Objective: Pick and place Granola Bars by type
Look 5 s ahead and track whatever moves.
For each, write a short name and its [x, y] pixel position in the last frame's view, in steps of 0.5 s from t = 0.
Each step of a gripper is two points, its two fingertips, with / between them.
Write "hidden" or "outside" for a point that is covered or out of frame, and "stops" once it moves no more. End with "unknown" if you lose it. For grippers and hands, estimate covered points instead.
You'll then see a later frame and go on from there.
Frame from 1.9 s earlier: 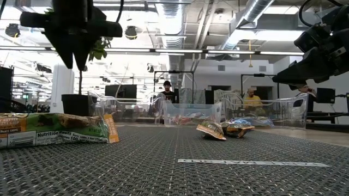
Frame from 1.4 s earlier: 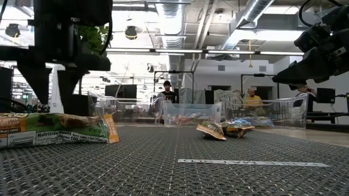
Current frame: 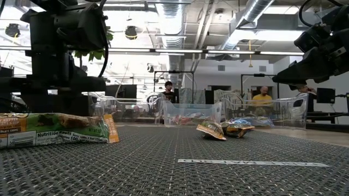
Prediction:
green and orange granola bar: hidden [72, 108] [103, 80] [120, 57] [128, 60] [135, 68] [145, 81] [145, 92] [144, 102] [146, 112] [147, 119]
robot's left gripper: [51, 133]/[60, 133] [77, 116]/[80, 116] [112, 81]/[114, 81] [129, 56]/[130, 55] [131, 59]/[133, 59] [141, 68]/[142, 68] [152, 80]/[154, 80] [147, 91]/[149, 91] [148, 100]/[150, 100] [148, 102]/[152, 102] [149, 101]/[155, 101]

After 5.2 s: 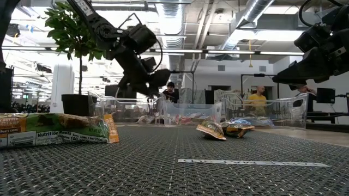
green and orange granola bar: [53, 130] [53, 130] [53, 130] [53, 130] [53, 130] [53, 130] [53, 129] [53, 129] [53, 129] [53, 128] [59, 121]
robot's left gripper: [154, 97]/[160, 97] [156, 70]/[161, 71] [154, 58]/[153, 54] [127, 55]/[123, 46] [120, 59]/[117, 52] [79, 87]/[73, 80] [58, 108]/[46, 102] [58, 126]/[45, 127] [60, 134]/[47, 140] [60, 135]/[53, 138] [63, 135]/[61, 136]

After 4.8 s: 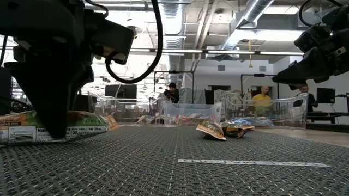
green and orange granola bar: [53, 127] [67, 113] [128, 81] [164, 60] [162, 57] [161, 59] [151, 71] [140, 87] [139, 106] [141, 110] [142, 112]
robot's left gripper: [61, 135]/[58, 137] [83, 120]/[82, 120] [160, 70]/[161, 69] [171, 60]/[172, 60] [169, 55]/[170, 56] [165, 59]/[166, 60] [154, 71]/[155, 72] [143, 88]/[144, 88] [143, 107]/[144, 107] [145, 111]/[146, 111] [145, 111]/[146, 111]

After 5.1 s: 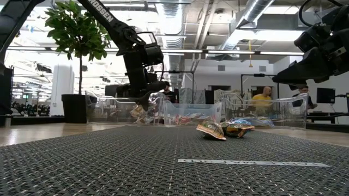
green and orange granola bar: [142, 112] [145, 115] [148, 119] stops
robot's left gripper: [145, 111]/[147, 111] [145, 110]/[152, 110] [148, 95]/[154, 94] [165, 70]/[169, 68] [174, 48]/[171, 41] [176, 45]/[166, 41] [200, 60]/[192, 61] [197, 70]/[191, 70] [191, 86]/[193, 80] [197, 80]/[206, 68] [193, 83]/[205, 71]

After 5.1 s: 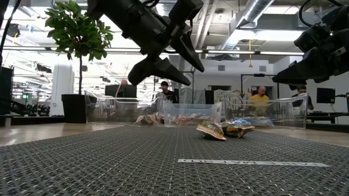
green and orange granola bar: [212, 130] [212, 130] [212, 130] [212, 130] [212, 130] [213, 129] [215, 120] [219, 98] [220, 77] [206, 63] [190, 51]
robot's left gripper: [192, 83]/[204, 71] [190, 74]/[205, 65] [205, 88]/[223, 83] [205, 104]/[224, 101] [204, 118]/[223, 116] [207, 136]/[227, 134] [209, 135]/[223, 135] [220, 127]/[225, 126] [226, 71]/[230, 71] [222, 46]/[226, 45] [190, 52]/[193, 53]

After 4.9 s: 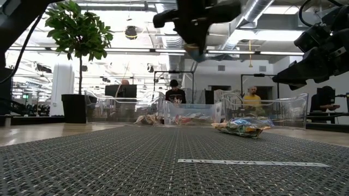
green and orange granola bar: [195, 52] [173, 47] [166, 56] [156, 67] [146, 78] [136, 90] [137, 99] [133, 107] [130, 112] [130, 116] [129, 119]
robot's left gripper: [197, 54]/[201, 54] [175, 48]/[177, 49] [168, 57]/[170, 58] [153, 72]/[155, 73] [132, 81]/[134, 82] [139, 90]/[141, 90] [138, 100]/[140, 100] [135, 105]/[137, 105] [137, 110]/[139, 110] [136, 109]/[141, 110] [139, 108]/[145, 108]

